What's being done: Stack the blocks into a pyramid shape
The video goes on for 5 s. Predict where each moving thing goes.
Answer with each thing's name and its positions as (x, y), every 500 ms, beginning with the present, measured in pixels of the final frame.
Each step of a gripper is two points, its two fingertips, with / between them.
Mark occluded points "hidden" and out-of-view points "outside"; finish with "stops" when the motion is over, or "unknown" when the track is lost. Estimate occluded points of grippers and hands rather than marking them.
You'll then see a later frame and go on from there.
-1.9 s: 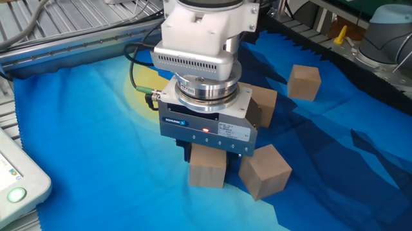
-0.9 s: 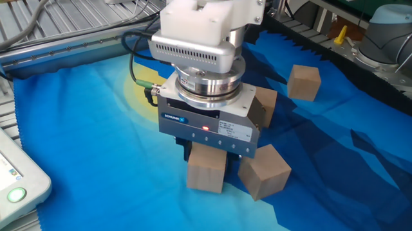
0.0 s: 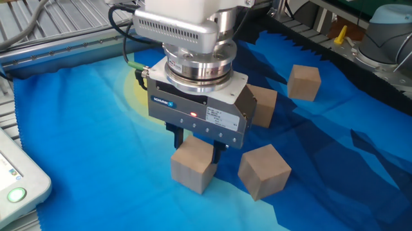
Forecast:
wooden cube block: (194, 164) (192, 172) (195, 172) (200, 177) (201, 177) (201, 178) (204, 179) (209, 180) stops
robot gripper: (178, 148)/(215, 163) (176, 155)/(213, 171) (182, 158)/(217, 175) (183, 162)/(224, 181) (174, 161)/(227, 190) (173, 164)/(228, 198) (182, 170)/(229, 207) (188, 174)/(231, 211) (188, 176)/(230, 212) (189, 174)/(229, 203) (191, 173)/(230, 192)

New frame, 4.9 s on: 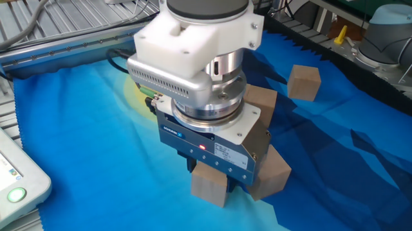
wooden cube block: (210, 181) (210, 181) (210, 181) (210, 181) (211, 181) (214, 182) (214, 179) (207, 166) (188, 143) (177, 152) (173, 152)
robot gripper: (191, 173)/(230, 192) (192, 173)/(231, 191) (193, 172)/(232, 191) (194, 173)/(231, 191) (195, 173)/(232, 191) (197, 174)/(234, 193) (197, 170)/(234, 189) (189, 153)/(225, 174) (172, 120)/(207, 140) (170, 100)/(200, 113) (172, 99)/(194, 109)

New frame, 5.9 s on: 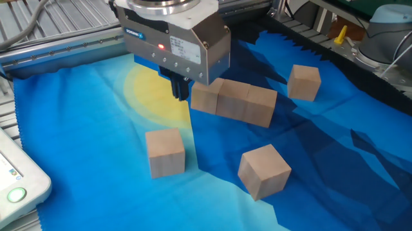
robot gripper: (177, 98)/(183, 101) (168, 117)/(174, 120) (154, 142)/(160, 147) (143, 161)/(148, 166) (139, 173)/(144, 178) (141, 177)/(146, 182) (143, 181)/(148, 187) (145, 184)/(149, 190) (139, 186)/(142, 192) (129, 189)/(132, 196) (121, 192)/(125, 198)

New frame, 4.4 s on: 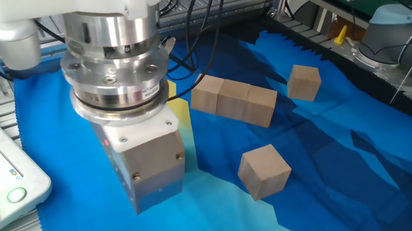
robot gripper: (130, 189)/(133, 196) (123, 191)/(126, 198) (147, 178)/(150, 184) (180, 161)/(185, 166) (197, 153)/(202, 158) (194, 155)/(201, 158) (174, 152)/(183, 153) (143, 140)/(152, 140) (143, 137)/(152, 137) (152, 137)/(161, 136) (161, 137)/(170, 135)

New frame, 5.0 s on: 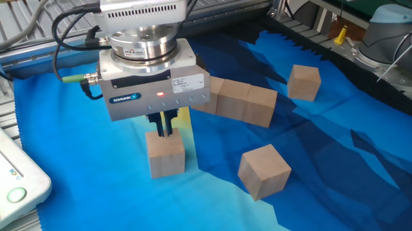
robot gripper: (161, 137)/(170, 135) (146, 137)/(178, 130) (128, 145)/(184, 131) (122, 154)/(188, 135) (134, 155)/(190, 139) (141, 156)/(193, 141) (140, 157)/(193, 144) (138, 158)/(192, 147) (139, 159)/(192, 148) (141, 160)/(193, 149) (142, 161)/(195, 150)

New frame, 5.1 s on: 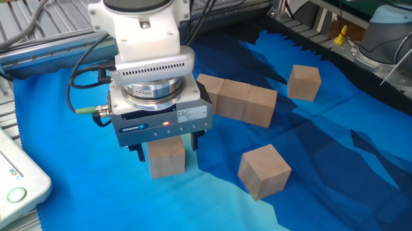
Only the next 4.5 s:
wooden cube block: (165, 153) (166, 153) (168, 152) (169, 152) (169, 152) (171, 152) (173, 151) (174, 150) stops
robot gripper: (142, 162)/(195, 150) (146, 160)/(198, 151) (147, 160)/(200, 151) (148, 158)/(200, 150) (149, 158)/(201, 150) (150, 158)/(203, 150) (152, 156)/(200, 149) (154, 153)/(196, 148) (156, 151)/(195, 148) (156, 150)/(195, 148)

